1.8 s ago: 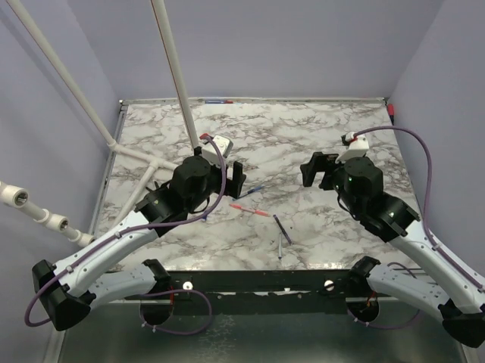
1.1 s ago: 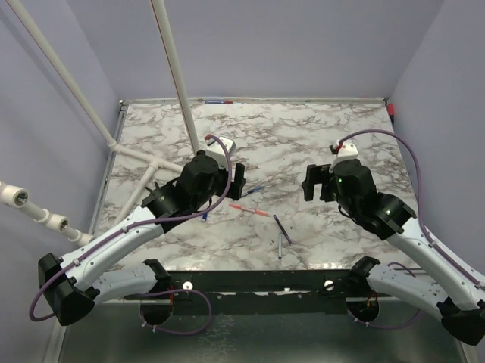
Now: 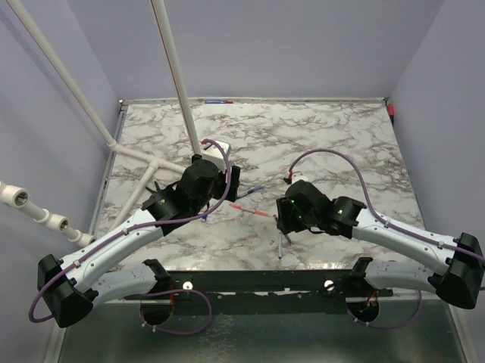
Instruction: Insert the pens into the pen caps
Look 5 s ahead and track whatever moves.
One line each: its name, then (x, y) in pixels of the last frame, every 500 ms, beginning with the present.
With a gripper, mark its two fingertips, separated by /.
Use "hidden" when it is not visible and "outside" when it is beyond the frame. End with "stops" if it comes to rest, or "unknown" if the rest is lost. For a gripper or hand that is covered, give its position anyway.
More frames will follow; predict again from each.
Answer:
white pen: (280, 246) (280, 246) (280, 246) (280, 246) (279, 243) (278, 240) (275, 223) (269, 213) (261, 209) (255, 209) (253, 210)
robot's left gripper: (215, 174)/(238, 182) (214, 173)/(237, 181) (213, 174)/(237, 181) (213, 173)/(236, 181) (213, 173)/(236, 181) (215, 174)/(238, 183) (224, 179)/(244, 191) (243, 200)/(255, 213) (258, 208)/(261, 220) (261, 211)/(262, 219) (263, 214)/(263, 214)
robot's right gripper: (279, 224)/(292, 221) (278, 236)/(286, 234) (277, 239)/(284, 238) (277, 240)/(282, 239) (279, 239)/(279, 239) (276, 233)/(276, 233) (273, 213)/(273, 213) (268, 204)/(269, 204) (262, 199)/(262, 199) (253, 202)/(253, 202) (252, 203)/(252, 203)

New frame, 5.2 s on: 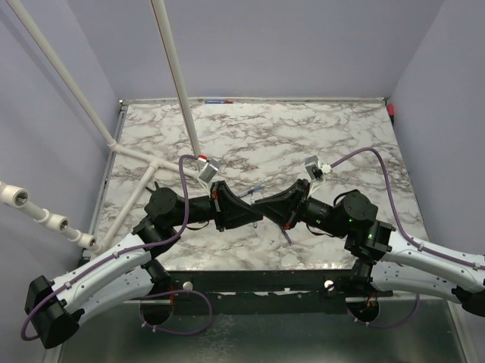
white pen: (253, 210) (247, 204) (205, 199) (185, 196) stops
robot's left gripper: (263, 214)/(263, 214) (255, 208)/(255, 208) (213, 186)/(213, 186) (184, 178)/(184, 178) stops
robot's right gripper: (252, 203)/(253, 203) (259, 202)/(266, 193) (239, 200)/(251, 189) (216, 207)/(223, 199) (203, 201)/(203, 201) (195, 203)/(195, 203) (202, 210)/(202, 210) (211, 215)/(211, 215) (213, 219)/(213, 219) (199, 209)/(206, 202) (201, 218)/(208, 210)

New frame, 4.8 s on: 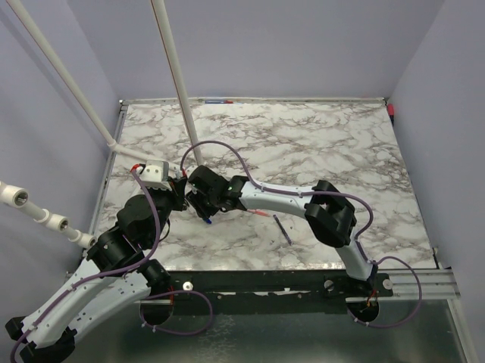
white pen: (186, 193) (186, 193) (186, 193) (186, 193) (186, 194) (206, 197) (226, 201) (246, 204) (249, 212) (248, 215) (246, 215)
blue pen cap: (207, 220) hidden hidden hidden hidden hidden hidden (268, 189) (259, 184) (250, 185) (247, 188)
robot's left gripper: (184, 178)/(184, 178) (184, 178)/(184, 178) (184, 178)/(184, 178) (185, 178)/(185, 178) (186, 178)/(186, 178) (195, 180)/(195, 180) (232, 187)/(232, 187) (253, 206)/(253, 206) (257, 217)/(257, 217) (255, 219)/(255, 219) (253, 220)/(253, 220)
robot's right gripper: (199, 215)/(207, 208) (202, 221)/(209, 214) (201, 224)/(207, 218) (205, 219)/(205, 219) (210, 221)/(211, 220) (226, 209)/(226, 209) (251, 200)/(252, 200) (269, 185)/(269, 185) (261, 174)/(261, 174) (249, 180)/(249, 180) (244, 187)/(244, 187)

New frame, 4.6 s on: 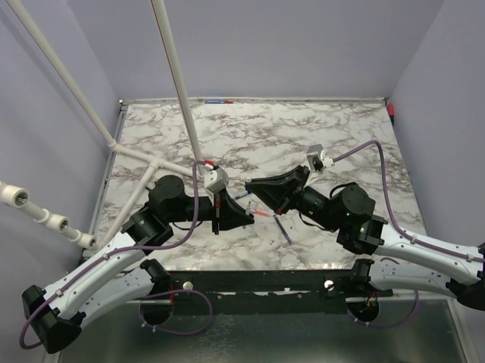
blue pen cap: (249, 185) (247, 189) (245, 192) (244, 194) (244, 196) (244, 200) (246, 200) (249, 199) (253, 198) (258, 198) (256, 194)
robot's right gripper: (248, 182)/(248, 182) (244, 187)/(244, 187) (244, 188)/(244, 188) (243, 191)/(243, 191) (243, 192)/(243, 192) (243, 195)/(243, 195) (244, 197)/(245, 197) (248, 196)/(248, 196) (252, 197)/(252, 197) (256, 197)/(256, 197) (256, 195)/(257, 193)

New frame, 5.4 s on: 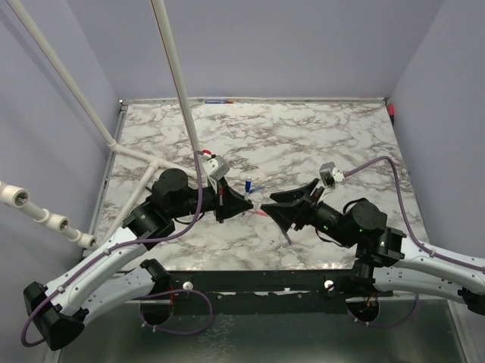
white pen: (246, 200) (230, 192) (221, 201) (211, 210) (209, 212) stops
blue pen cap: (248, 185) (233, 179) hidden hidden hidden hidden hidden (205, 203) stops
robot's left gripper: (253, 203)/(253, 203) (233, 198)/(233, 198) (220, 206)/(220, 206) (215, 213)/(215, 213) (207, 220)/(208, 220) (200, 218)/(209, 217) (208, 185)/(222, 186) (213, 183)/(227, 186) (208, 178)/(222, 182) (205, 177)/(219, 181) (204, 176)/(218, 180)
robot's right gripper: (262, 204)/(269, 195) (260, 194)/(273, 187) (254, 206)/(269, 198) (257, 214)/(272, 207) (262, 219)/(277, 212) (267, 220)/(282, 214) (272, 221)/(289, 214) (268, 217)/(284, 208) (256, 210)/(269, 201) (244, 205)/(252, 198) (240, 208)/(247, 202)

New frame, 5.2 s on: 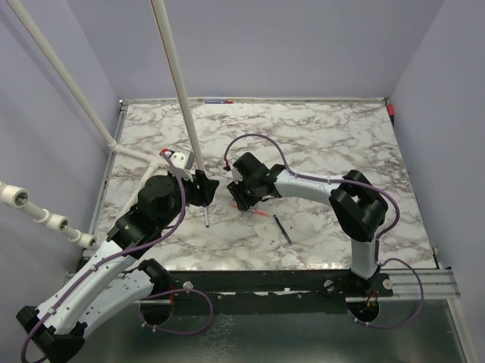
red pen: (249, 209) (249, 211) (249, 217) (252, 224) (259, 224) (260, 218) (258, 213) (257, 209) (254, 208) (253, 209) (254, 213)
robot's left gripper: (204, 176)/(218, 180) (204, 176)/(218, 180) (203, 176)/(217, 179) (203, 176)/(217, 179) (206, 177)/(220, 181) (225, 183)/(236, 189) (248, 193)/(255, 200) (258, 204)/(260, 212) (261, 208)/(262, 214) (262, 208)/(262, 211) (262, 209)/(262, 210)
robot's right gripper: (239, 209)/(246, 203) (236, 210)/(241, 205) (238, 208)/(238, 208) (240, 216)/(240, 216) (247, 210)/(247, 210) (260, 198)/(260, 198) (265, 187)/(265, 187) (254, 192)/(254, 192) (250, 194)/(250, 194) stops

